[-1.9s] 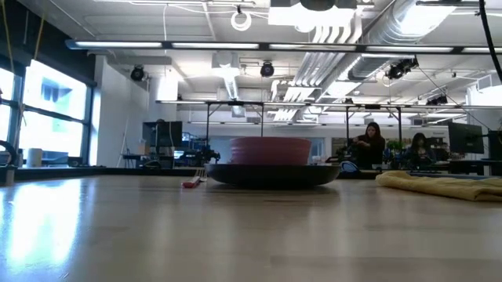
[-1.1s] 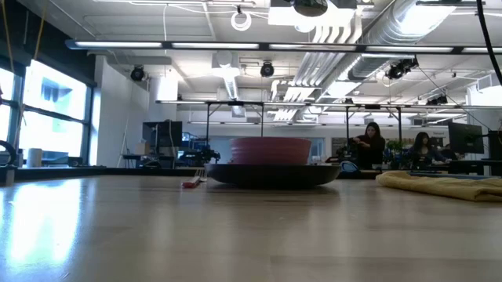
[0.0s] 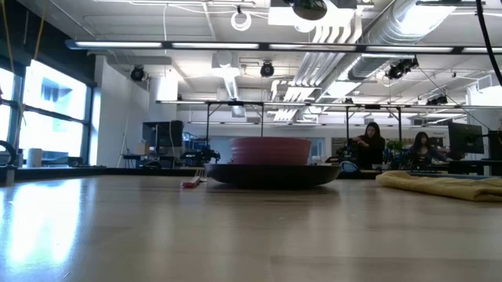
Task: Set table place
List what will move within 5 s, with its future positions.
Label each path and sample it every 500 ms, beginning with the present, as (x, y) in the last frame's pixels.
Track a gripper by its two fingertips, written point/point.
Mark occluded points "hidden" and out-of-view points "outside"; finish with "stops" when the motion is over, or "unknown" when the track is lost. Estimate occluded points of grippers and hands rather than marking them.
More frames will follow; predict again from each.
metal spoon with pink handle: (302, 5) (275, 29) (263, 71) (257, 133) (255, 139) (255, 139) (253, 142) (249, 149) stops
robot's left gripper: outside (230, 16)/(230, 16) (230, 55)/(230, 55) (237, 115)/(236, 116) (236, 120)/(235, 121) (239, 118)/(232, 125) (249, 94)/(240, 104) (234, 92)/(225, 98) (187, 24)/(186, 24) (141, 8)/(141, 8) (136, 36)/(136, 36)
robot's right gripper: (288, 2)/(289, 3) outside outside outside outside outside outside outside outside outside outside

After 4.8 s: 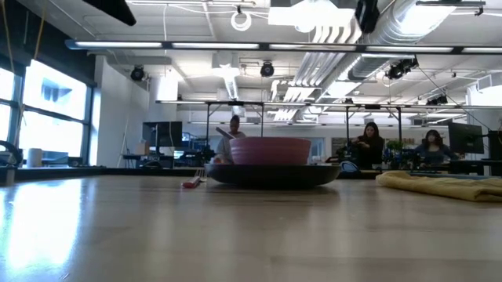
robot's left gripper: (134, 23)/(134, 23) (132, 47)/(132, 47) (123, 60)/(123, 60) (129, 69)/(129, 69) (130, 72)/(130, 72) (130, 74)/(130, 74) (130, 75)/(130, 75) (128, 72)/(128, 72) stops
robot's right gripper: outside outside (344, 13)/(344, 13) (346, 47)/(346, 47) (357, 31)/(357, 31) (386, 27)/(386, 27) (392, 49)/(392, 49) (389, 76)/(389, 76) (395, 103)/(395, 103) stops

